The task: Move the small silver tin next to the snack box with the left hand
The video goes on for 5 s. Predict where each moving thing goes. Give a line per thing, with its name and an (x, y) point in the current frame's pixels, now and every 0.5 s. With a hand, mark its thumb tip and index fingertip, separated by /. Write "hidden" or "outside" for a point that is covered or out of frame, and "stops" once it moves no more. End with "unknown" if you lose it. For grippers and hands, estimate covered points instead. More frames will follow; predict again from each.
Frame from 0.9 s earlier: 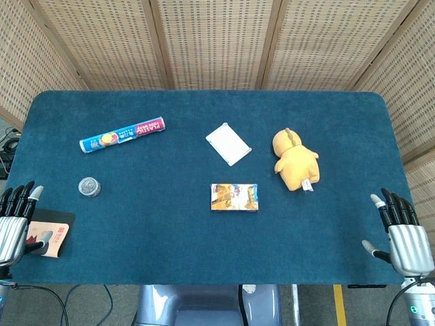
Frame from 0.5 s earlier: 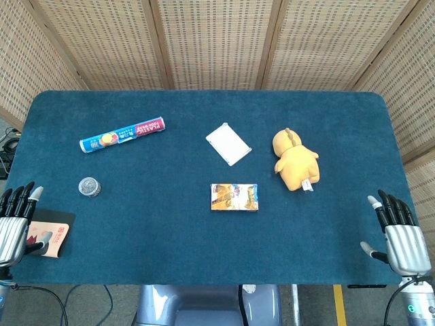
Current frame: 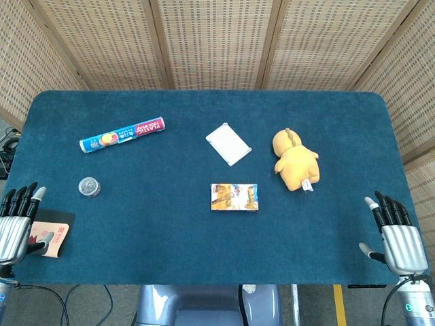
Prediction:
small round silver tin: (90, 187) (90, 187) (90, 187) (90, 187) (90, 187) (90, 189) (94, 184) (143, 184) (176, 195) (187, 196) (192, 198)
left robot hand: (53, 233)/(45, 187) (58, 217)/(53, 171) (69, 203)/(69, 168) (77, 199)/(81, 169) (84, 199)/(88, 172) (89, 200)/(92, 175) (94, 195)/(97, 170) (141, 196)/(150, 170) (172, 205)/(185, 179) (183, 206)/(196, 181) (188, 207)/(202, 182)
right robot hand: (360, 244)/(366, 198) (357, 247)/(362, 201) (355, 247)/(360, 201) (354, 248)/(357, 201) (352, 249)/(355, 203) (351, 249)/(355, 202) (353, 248)/(356, 202) (358, 245)/(365, 198) (361, 245)/(370, 198) stops

